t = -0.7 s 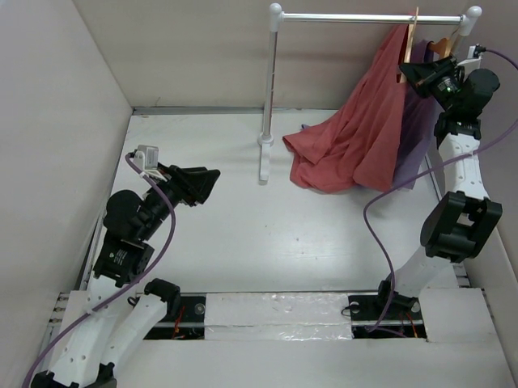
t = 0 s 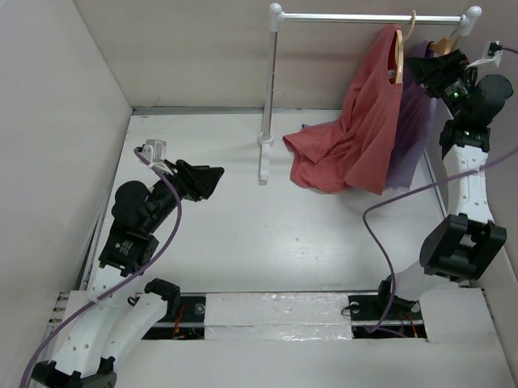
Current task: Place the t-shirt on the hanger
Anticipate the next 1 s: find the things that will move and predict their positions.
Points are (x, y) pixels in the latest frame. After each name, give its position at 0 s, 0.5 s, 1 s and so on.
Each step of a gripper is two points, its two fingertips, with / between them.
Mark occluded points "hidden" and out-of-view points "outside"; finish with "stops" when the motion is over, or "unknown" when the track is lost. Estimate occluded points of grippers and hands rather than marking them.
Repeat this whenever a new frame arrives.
robot's left gripper: (210, 166)/(223, 168) (194, 155)/(209, 158) (185, 148)/(201, 155)
robot's right gripper: (408, 57)/(418, 67) (406, 98)/(428, 97) (452, 193)/(498, 176)

